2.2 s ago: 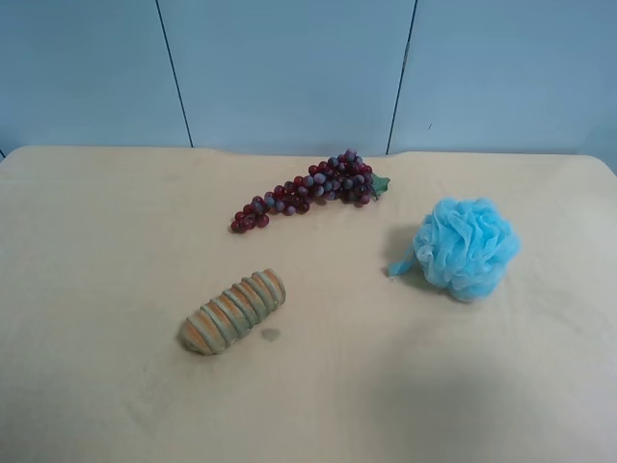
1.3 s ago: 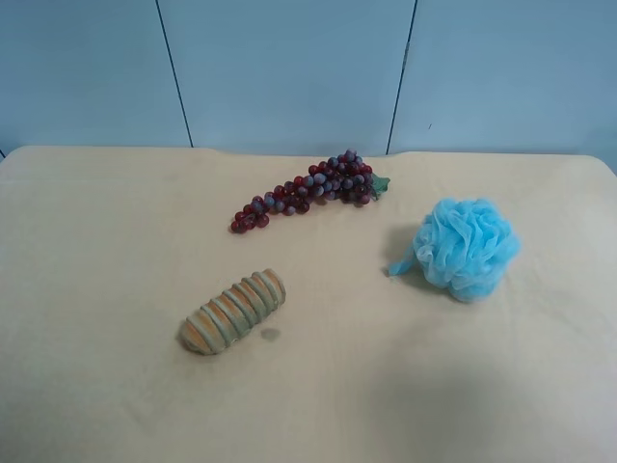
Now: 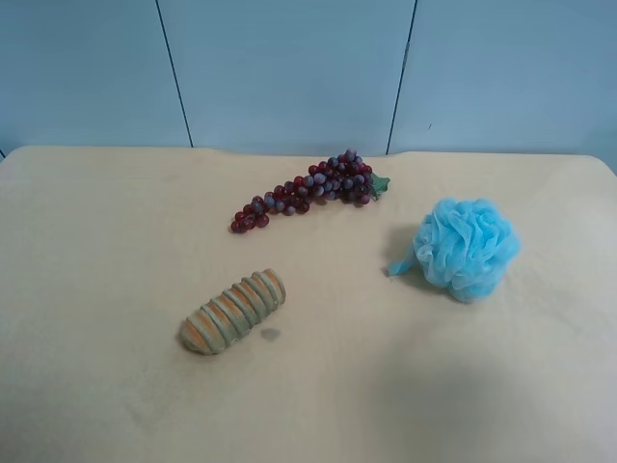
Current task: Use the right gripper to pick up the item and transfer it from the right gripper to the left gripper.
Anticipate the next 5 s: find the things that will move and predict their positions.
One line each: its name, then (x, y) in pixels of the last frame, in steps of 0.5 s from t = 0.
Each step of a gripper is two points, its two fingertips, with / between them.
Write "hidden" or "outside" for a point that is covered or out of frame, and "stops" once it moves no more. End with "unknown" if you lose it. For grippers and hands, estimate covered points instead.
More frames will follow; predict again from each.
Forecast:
blue mesh bath sponge: (465, 249) (465, 249) (465, 249) (465, 249) (465, 249) (464, 249) (462, 252) (458, 256) (452, 258) (446, 242) (440, 208)
right gripper: outside outside (581, 202)/(615, 195) (546, 189)/(611, 182) (495, 181)/(580, 177) (444, 206)/(514, 207) (419, 228)/(487, 231) (415, 241)/(475, 244) (428, 238)/(453, 240) (433, 216)/(440, 218) (430, 176)/(437, 180)

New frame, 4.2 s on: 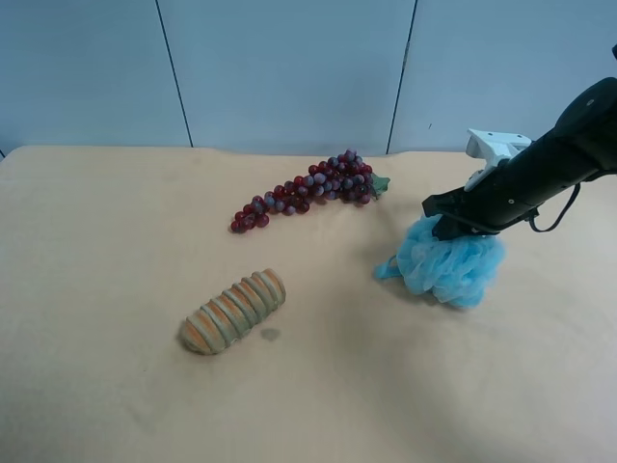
blue mesh bath sponge: (449, 259) (443, 226) (438, 192) (395, 124) (338, 87) (310, 75) (309, 81) stops
right gripper: (435, 236)/(443, 238) (432, 197)/(439, 200) (429, 157)/(435, 162) (399, 81)/(406, 90) (347, 36)/(354, 47) (320, 22)/(328, 34) (317, 34)/(324, 46) (314, 43)/(322, 54) stops

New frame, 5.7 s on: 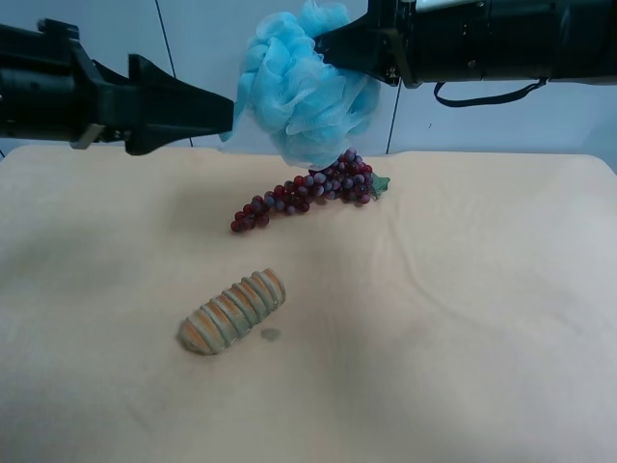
blue mesh bath sponge: (308, 85) (308, 85) (310, 87) (316, 88) (309, 87) (311, 89) (312, 90) (312, 90) (308, 87) (324, 85) (325, 93)
right gripper: (314, 43)/(322, 54) (313, 43)/(320, 54) (310, 44)/(318, 54) (310, 46)/(318, 56) (309, 42)/(316, 52) (310, 42)/(318, 53) (314, 42)/(321, 53) (315, 42)/(323, 54) (311, 34)/(352, 80) (313, 0)/(374, 46) (367, 9)/(433, 44)
left gripper: (232, 116)/(192, 114) (294, 107)/(250, 105) (340, 75)/(292, 77) (356, 95)/(306, 91) (358, 68)/(309, 70) (345, 73)/(311, 69) (317, 67)/(316, 58) (317, 66)/(316, 58) (314, 57)/(313, 48) (328, 51)/(328, 42) (329, 59)/(329, 50)

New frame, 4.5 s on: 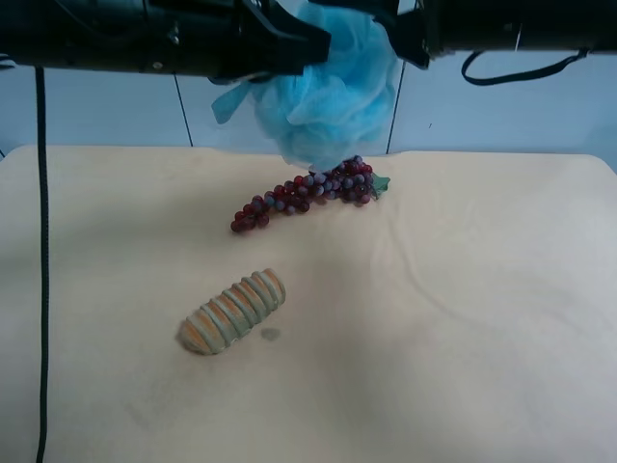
blue mesh bath sponge: (324, 85) (325, 93) (325, 101) (326, 110) (323, 109) (322, 107) (317, 107) (313, 107) (311, 107) (268, 88) (170, 59)
right gripper: (310, 0)/(371, 46) (365, 8)/(430, 44) (420, 17)/(490, 41) (474, 25)/(549, 39) (539, 82)/(615, 85) outside outside outside outside outside outside
left gripper: (328, 51)/(328, 41) (329, 59)/(329, 49) (330, 67)/(331, 57) (332, 75)/(333, 65) (328, 74)/(330, 64) (326, 73)/(328, 64) (322, 73)/(324, 63) (319, 72)/(321, 63) (317, 72)/(319, 63) (281, 68)/(276, 49) (190, 55)/(187, 42)

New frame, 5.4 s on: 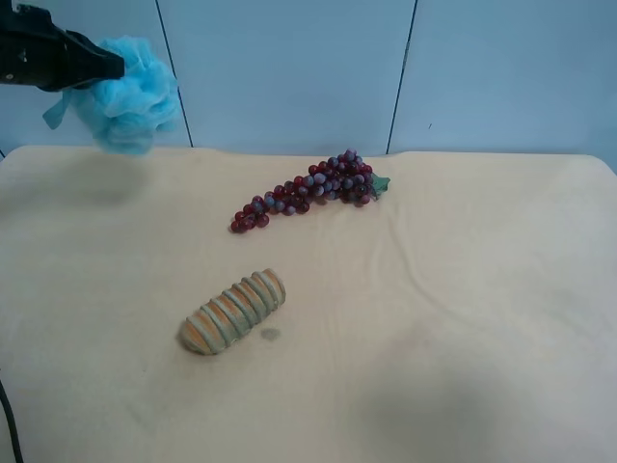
blue mesh bath sponge: (123, 95) (146, 173) (150, 189) (155, 194) (159, 199) (162, 202) (166, 204) stops
left gripper: (122, 71)/(122, 63) (148, 149)/(149, 142) (154, 165)/(154, 157) (157, 146)/(145, 138) (159, 127)/(136, 119) (110, 113)/(92, 110) (44, 101)/(36, 104) outside outside outside outside

